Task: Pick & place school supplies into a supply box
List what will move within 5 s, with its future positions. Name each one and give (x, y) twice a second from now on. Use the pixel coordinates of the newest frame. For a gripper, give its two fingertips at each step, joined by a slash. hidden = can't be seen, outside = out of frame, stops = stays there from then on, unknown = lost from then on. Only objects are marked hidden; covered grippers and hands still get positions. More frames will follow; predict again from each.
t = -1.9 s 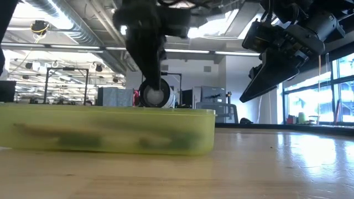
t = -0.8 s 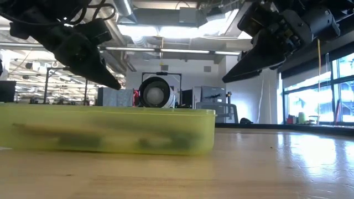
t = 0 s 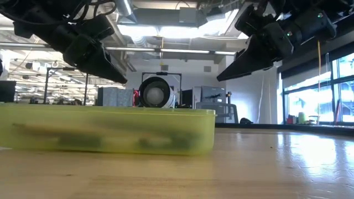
translucent green supply box: (105, 129) (105, 129) (105, 129) (105, 129) (106, 129) (109, 129) (102, 128) (96, 127) (91, 125) (94, 120) (98, 117)
robot's left gripper: (126, 82)/(125, 81) (87, 100)/(77, 94) (75, 123)/(61, 121) (81, 128)/(68, 127) (88, 129)/(76, 127) (95, 134)/(86, 132) (96, 137)/(84, 138) (100, 134)/(85, 137) (108, 121)/(95, 128) (116, 104)/(104, 112) (116, 96)/(105, 103)
robot's right gripper: (222, 76)/(217, 80) (219, 96)/(216, 103) (210, 129)/(209, 130) (208, 136)/(209, 136) (207, 136)/(208, 136) (208, 136)/(208, 136) (205, 134)/(206, 134) (197, 121)/(195, 119) (191, 116)/(188, 110) (190, 114)/(185, 106) (188, 111)/(183, 101)

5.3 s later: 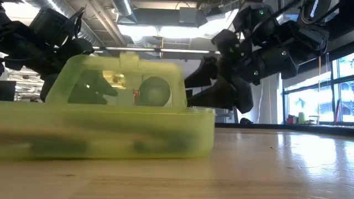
translucent green supply box: (102, 116) (107, 117) (103, 118) (102, 115) (102, 115) (101, 113) (95, 104) (90, 101) (85, 100) (83, 109) (87, 124)
robot's left gripper: (117, 95)/(106, 103) (124, 79)/(114, 83) (128, 61)/(112, 60) (125, 63)/(107, 61) (125, 63)/(107, 60) (123, 61)/(102, 57) (119, 47)/(92, 37) (136, 71)/(105, 61) (141, 76)/(105, 59) (131, 79)/(91, 56) (130, 104)/(96, 85)
robot's right gripper: (185, 104)/(178, 88) (185, 101)/(176, 80) (183, 85)/(184, 72) (254, 29)/(229, 58) outside/(267, 74) (324, 56)/(256, 120) (286, 77)/(244, 124) (255, 89)/(226, 121) (225, 119)/(209, 127) (199, 106)/(191, 114) (200, 118)/(194, 121)

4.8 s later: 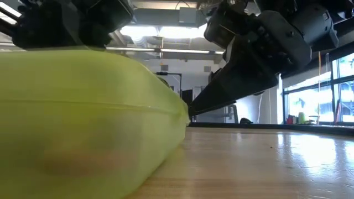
translucent green supply box: (83, 124) (92, 125) (106, 123) (120, 121) (132, 120) stops
robot's left gripper: (128, 99)/(89, 79) (142, 109)/(127, 96) (153, 111)/(156, 108) (153, 110)/(156, 107) (156, 85)/(155, 77) (138, 43)/(124, 25) (118, 48)/(108, 33) (103, 50)/(93, 34) (96, 47)/(80, 30) stops
robot's right gripper: (194, 109)/(188, 114) (226, 130)/(213, 130) (226, 117)/(215, 118) (226, 117)/(215, 117) (234, 70)/(217, 84) (256, 22)/(225, 49) (277, 31)/(251, 53) (285, 34)/(259, 53) (305, 15)/(273, 35) (326, 12)/(286, 32) (345, 8)/(295, 28)

